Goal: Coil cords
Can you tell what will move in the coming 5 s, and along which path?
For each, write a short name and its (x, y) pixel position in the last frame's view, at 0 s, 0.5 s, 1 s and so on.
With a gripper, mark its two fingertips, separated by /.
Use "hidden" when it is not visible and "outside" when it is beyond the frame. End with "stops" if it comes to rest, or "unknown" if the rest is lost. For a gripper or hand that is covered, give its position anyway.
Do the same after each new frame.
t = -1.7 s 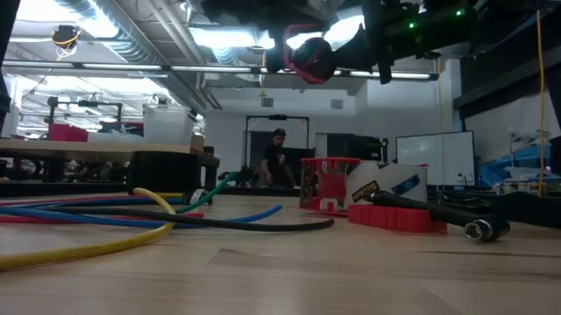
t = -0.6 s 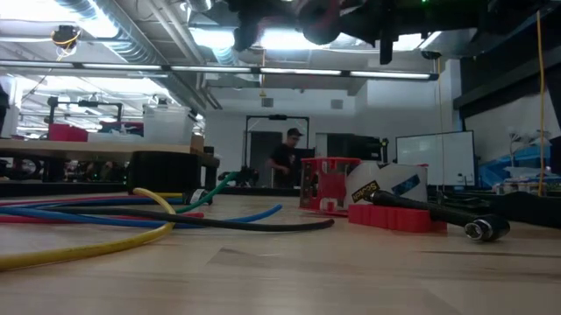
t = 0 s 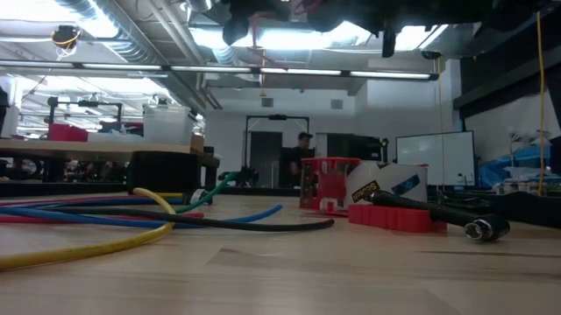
red cord: (272, 33) (284, 37) (292, 38) (296, 32) (307, 23) (328, 27) (360, 39) (380, 43) hidden hidden hidden
black spool: (324, 12) (316, 23) (307, 30) (300, 30) (300, 30) (303, 35) (314, 38) (337, 27) (343, 17) (349, 7) (371, 1)
robot's left gripper: (287, 19)/(287, 19) (299, 21)/(299, 21) (300, 24)/(300, 24) (308, 7)/(308, 7) (325, 3)/(325, 3) outside outside (302, 33)/(304, 23) (313, 70)/(315, 65) (300, 85)/(302, 82) (301, 83)/(304, 80)
robot's right gripper: (337, 14)/(337, 14) (332, 20)/(332, 20) (315, 26)/(315, 27) (313, 33)/(313, 33) (312, 32)/(313, 33) (313, 36)/(313, 37) (328, 42)/(328, 42) (350, 30)/(350, 30) (354, 29)/(354, 30) outside outside

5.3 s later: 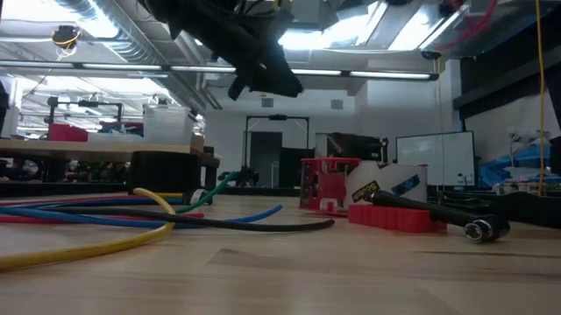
red cord: (469, 24) (456, 30) (454, 25) (422, 39) (420, 42) (417, 42) (413, 46) (409, 48) (402, 52) (403, 56) (403, 61)
black spool: (399, 0) (375, 3) (368, 2) (359, 6) (359, 11) (357, 17) (356, 21) (353, 22) (350, 29) (348, 41) (346, 53)
robot's left gripper: (297, 95)/(301, 92) (309, 111)/(313, 107) (363, 63)/(366, 56) (381, 35)/(384, 29) (380, 63)/(385, 52) (377, 48)/(385, 30) (376, 65)/(385, 46) (372, 60)/(379, 47) (375, 50)/(376, 49) (380, 42)/(380, 41) (399, 37)/(399, 36)
robot's right gripper: outside outside outside (364, 11)/(364, 12) (364, 11)/(364, 11) (365, 16)/(365, 16) (368, 22)/(368, 22) (366, 17)/(366, 17) (359, 19)/(359, 19) (356, 24)/(356, 24) (351, 43)/(351, 43)

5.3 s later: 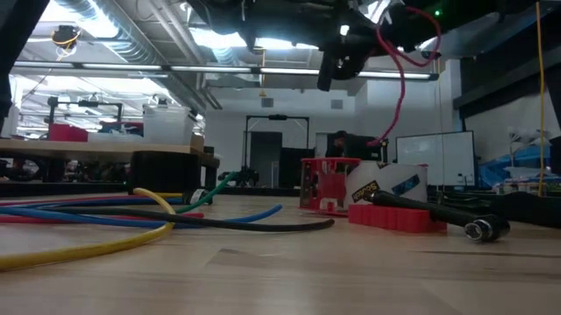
red cord: (403, 63) (393, 68) (447, 118) (373, 162) (370, 158) (372, 152) (390, 143) (397, 140) (398, 140) (400, 137) (397, 134)
black spool: (345, 60) (347, 68) (354, 50) (356, 22) (357, 11) (358, 2) stops
robot's left gripper: (396, 39)/(396, 38) (372, 29)/(372, 29) (329, 42)/(329, 41) (328, 41)/(329, 40) (334, 35)/(335, 33) (316, 68)/(319, 65) (310, 82)/(318, 75) (346, 85)/(355, 79) (354, 88)/(364, 82) (358, 85)/(361, 83) (359, 84)/(359, 84)
robot's right gripper: (353, 55)/(354, 55) (358, 63)/(358, 63) (365, 48)/(365, 48) (367, 17)/(367, 17) outside outside outside outside outside outside outside

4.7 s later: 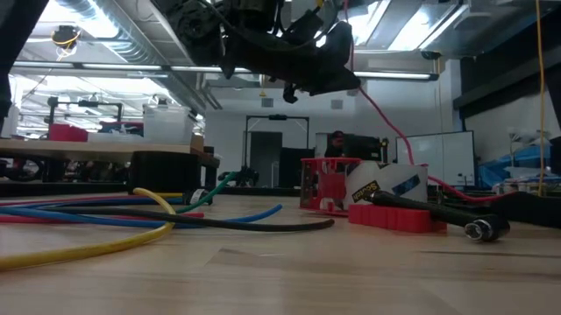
red cord: (401, 136) (394, 133) (387, 129) (383, 129) (379, 129) (399, 120) (409, 121) (406, 125) (401, 129) stops
black spool: (357, 0) (354, 1) (351, 2) (347, 22) (343, 43) (344, 63) (341, 77) (344, 58) (348, 31) (351, 17) (351, 23)
robot's left gripper: (359, 84)/(359, 84) (361, 83)/(361, 83) (365, 97)/(365, 97) (380, 82)/(380, 82) (371, 94)/(371, 94) (374, 75)/(374, 75) (373, 57)/(373, 57) (373, 58)/(373, 58) (366, 67)/(366, 67) (357, 78)/(357, 78) (357, 82)/(357, 82)
robot's right gripper: outside outside outside outside (350, 32)/(350, 32) (350, 51)/(351, 51) (347, 67)/(347, 66) (346, 64)/(346, 64) (370, 30)/(370, 30) (362, 4)/(362, 4) outside

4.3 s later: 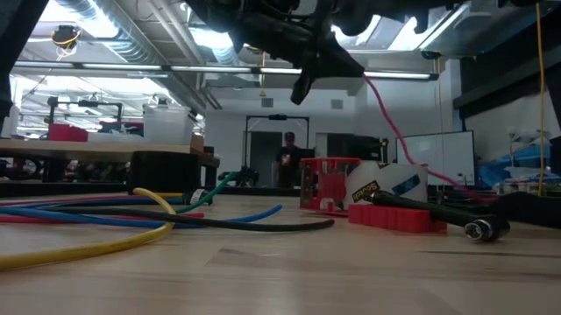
red cord: (397, 132) (397, 131) (397, 130) (397, 129) (396, 106) (388, 99) (356, 99) (330, 94) (343, 93) (346, 95) (349, 92)
black spool: (351, 15) (351, 21) (352, 27) (352, 32) (354, 52) (351, 65) (355, 48) (363, 17) (362, 3) (364, 1) (386, 1)
robot's left gripper: (362, 73)/(362, 73) (352, 87)/(352, 87) (361, 68)/(361, 68) (357, 35)/(357, 35) (357, 18)/(357, 18) (352, 6)/(352, 6) (333, 32)/(333, 32) (322, 56)/(322, 56) (334, 49)/(334, 48) (324, 80)/(329, 74) (274, 88)/(276, 88)
robot's right gripper: (362, 8)/(362, 8) outside outside (361, 21)/(361, 21) (360, 39)/(361, 39) (354, 51)/(354, 51) (357, 41)/(357, 41) (370, 5)/(370, 5) outside outside outside

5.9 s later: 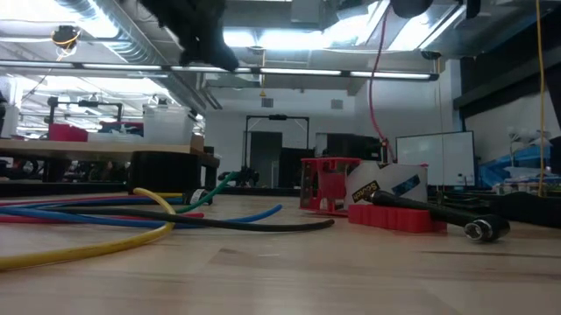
red cord: (372, 88) (357, 94) (344, 93) (332, 92) (320, 91) (320, 91) (320, 91) (321, 93) (324, 97) (328, 101) (330, 103)
black spool: (409, 3) (394, 3) (383, 3) (373, 4) (362, 4) (362, 4) (362, 4) (359, 5) (353, 6) (346, 8) (342, 9)
robot's left gripper: (235, 72)/(237, 70) (289, 100)/(291, 95) (327, 83)/(330, 81) (330, 80)/(333, 77) (339, 62)/(341, 59) (326, 65)/(329, 64) (320, 68)/(324, 68) (326, 68)/(329, 67) (326, 72)/(327, 71) (326, 74)/(327, 73) (345, 86)/(345, 86)
robot's right gripper: outside outside outside outside outside outside outside outside outside outside (344, 9)/(344, 9)

